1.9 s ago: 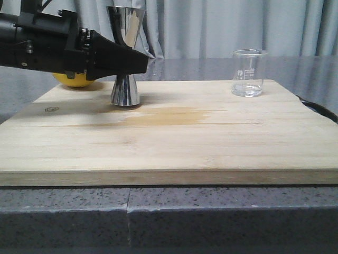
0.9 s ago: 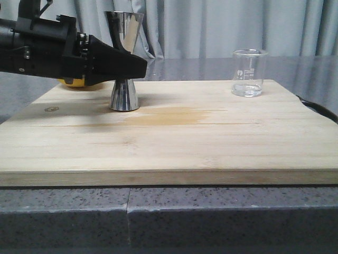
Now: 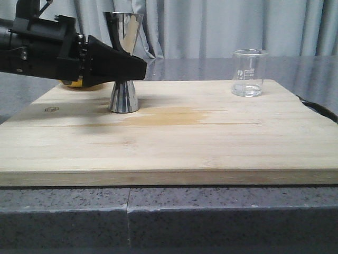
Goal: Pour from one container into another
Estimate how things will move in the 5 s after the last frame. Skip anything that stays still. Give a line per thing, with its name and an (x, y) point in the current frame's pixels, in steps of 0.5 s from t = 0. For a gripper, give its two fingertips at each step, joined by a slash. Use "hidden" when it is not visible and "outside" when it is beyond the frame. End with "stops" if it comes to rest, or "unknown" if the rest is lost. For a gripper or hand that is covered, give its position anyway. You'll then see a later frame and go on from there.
robot's left gripper: (148, 72)/(149, 74) (148, 73)/(149, 75) (147, 76)/(149, 78) (146, 84)/(148, 89) (142, 83)/(144, 90) (111, 78)/(113, 82) (84, 54)/(86, 50) outside stops

